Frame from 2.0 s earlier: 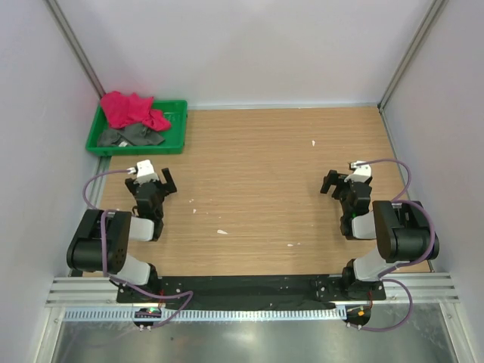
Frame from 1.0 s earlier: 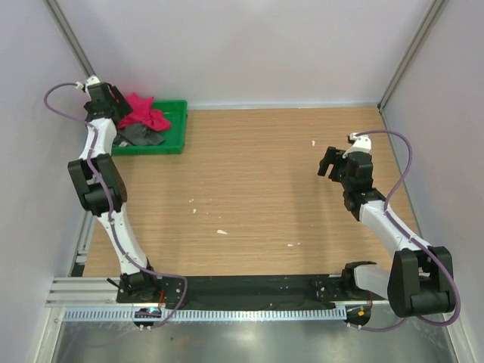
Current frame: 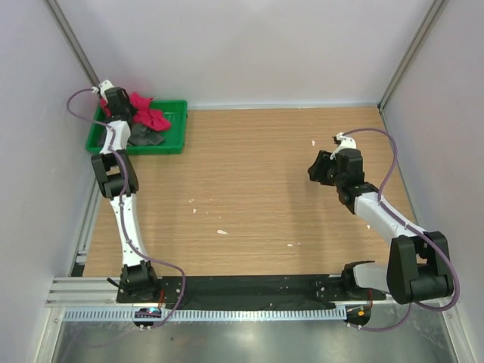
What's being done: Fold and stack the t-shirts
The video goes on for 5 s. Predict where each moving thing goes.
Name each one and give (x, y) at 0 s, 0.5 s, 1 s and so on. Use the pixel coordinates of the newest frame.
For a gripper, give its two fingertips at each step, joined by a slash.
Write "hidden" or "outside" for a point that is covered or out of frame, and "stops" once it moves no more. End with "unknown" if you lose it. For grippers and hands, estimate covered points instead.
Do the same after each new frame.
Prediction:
red t-shirt: (134, 111) (151, 98) (193, 143) (216, 180) (216, 180) (216, 180) (216, 180) (210, 195) (200, 222) (221, 238) (224, 252)
robot's left gripper: (130, 109)/(131, 108) (133, 68)/(133, 68) (186, 122)/(204, 112) (192, 203)/(208, 198) (199, 234)/(214, 226) (210, 228)/(218, 223) (216, 222)/(216, 222) (215, 195)/(215, 195) (175, 177)/(175, 177) (210, 166)/(210, 166) (200, 174)/(223, 166)
robot's right gripper: (309, 170)/(321, 171) (309, 166)/(318, 169) (301, 175)/(319, 178) (272, 203)/(287, 203) (247, 212)/(256, 213) (242, 210)/(253, 211) (245, 211)/(245, 211) (247, 196)/(247, 196) (260, 170)/(260, 170) (289, 128)/(289, 128) (299, 144)/(307, 146)

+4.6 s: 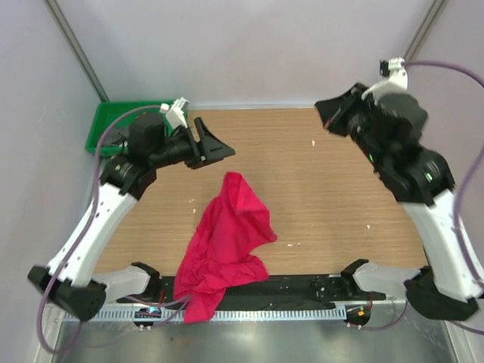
red t-shirt: (224, 247) (224, 254) (224, 254) (225, 252) (228, 225) (289, 173) (268, 192) stops
robot's left gripper: (223, 156)/(233, 151) (193, 203)/(216, 194) (191, 235)/(210, 225) (206, 226)/(208, 225) (199, 200)/(199, 200) (190, 176)/(190, 176) (195, 154)/(195, 154) (181, 144)/(202, 144) (181, 225)/(192, 219) (183, 230)/(191, 222) (185, 238)/(191, 230)
robot's right gripper: (315, 104)/(315, 104) (284, 184)/(295, 185) (267, 227)/(279, 227) (270, 227)/(271, 227) (297, 179)/(297, 179) (374, 140)/(375, 140) (357, 120)/(358, 120) (323, 120)/(332, 121) (300, 195)/(312, 197) (304, 219)/(316, 224) (304, 219)/(316, 223)

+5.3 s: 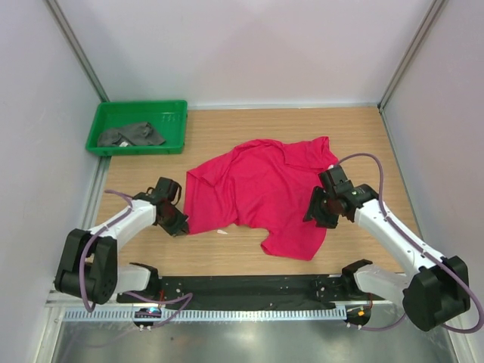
robot's left gripper: (187, 232)/(187, 232) (175, 214)/(175, 214) (175, 217)/(175, 217) (173, 216)/(173, 216) (175, 213)/(175, 213) (178, 213)/(178, 213) stops
robot's right gripper: (305, 220)/(316, 225) (306, 245)/(320, 251) (307, 255)/(307, 255) (283, 170)/(291, 179) (296, 223)/(303, 227) (293, 224)/(298, 229) (292, 224)/(297, 228) (291, 228)/(297, 232) (289, 225)/(293, 228) (283, 226)/(283, 226) (272, 218)/(280, 221)

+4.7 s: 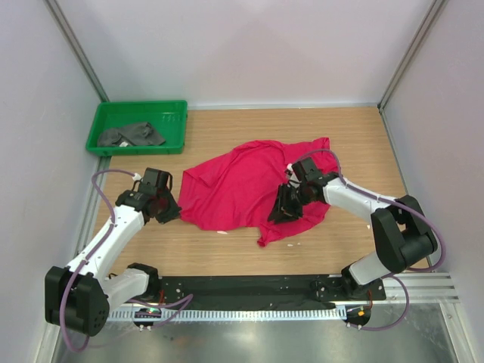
robot's left gripper: (179, 215)/(179, 215) (179, 216)/(179, 216) (179, 216)/(179, 216) (179, 216)/(179, 216) (178, 216)/(178, 216) (177, 216)/(177, 216) (178, 219)/(178, 219) (180, 219)/(180, 219) (180, 219)/(180, 219) (181, 220)/(181, 220) (173, 204)/(173, 204)
robot's right gripper: (269, 220)/(275, 222) (272, 220)/(281, 223) (270, 225)/(277, 227) (272, 226)/(274, 227) (277, 221)/(278, 222) (297, 229)/(300, 231) (297, 246)/(297, 246) (296, 249)/(306, 255) (293, 249)/(303, 254) (295, 248)/(297, 249) (314, 179)/(314, 179)

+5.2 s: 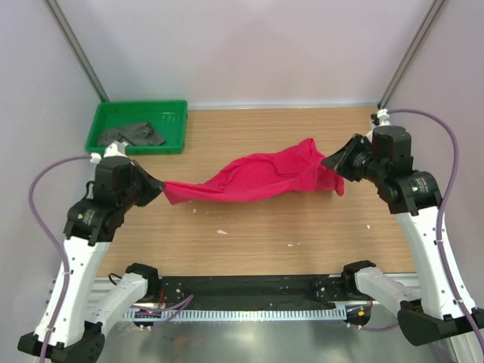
red t-shirt: (268, 175) (257, 163) (277, 145) (274, 132) (263, 112) (269, 121) (282, 150) (293, 198) (248, 208) (254, 197) (254, 187)
robot's left gripper: (163, 183)/(163, 183) (133, 137)/(133, 137) (117, 87)/(117, 87) (149, 80)/(149, 80) (111, 55)/(111, 55) (116, 48)/(116, 48) (139, 84)/(139, 84) (135, 77)/(135, 77) (180, 145)/(180, 145) (180, 139)/(180, 139) (176, 130)/(176, 130)
robot's right gripper: (325, 161)/(325, 161) (373, 101)/(373, 101) (432, 47)/(432, 47) (398, 42)/(398, 42) (402, 29)/(402, 29) (407, 25)/(407, 26) (451, 71)/(452, 71) (444, 61)/(444, 61) (312, 119)/(312, 119) (303, 121)/(304, 121) (313, 112)/(314, 112)

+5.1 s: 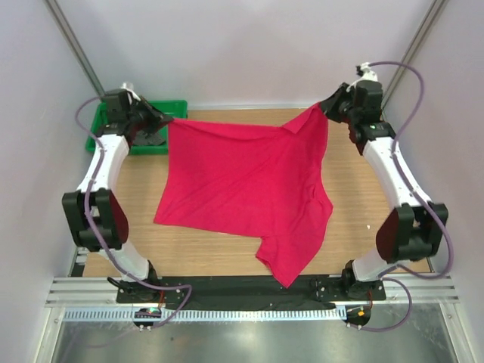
red t-shirt: (254, 186) (268, 112) (273, 168) (256, 210) (253, 218) (252, 217) (251, 224) (251, 226) stops
robot's left gripper: (172, 118)/(172, 118) (123, 66)/(123, 66) (76, 71)/(76, 71) (163, 128)/(163, 128) (180, 150)/(180, 150) (178, 146)/(178, 146) (173, 161)/(173, 161) (167, 176)/(167, 176) (168, 185)/(168, 185) (154, 180)/(164, 176) (186, 175)/(192, 172)
robot's right gripper: (320, 104)/(321, 104) (410, 68)/(411, 68) (475, 81)/(477, 81) (330, 118)/(330, 118) (306, 136)/(307, 136) (311, 141)/(311, 141) (315, 179)/(315, 179) (316, 201)/(316, 201) (315, 215)/(315, 215) (314, 205)/(325, 214) (309, 198)/(319, 205)

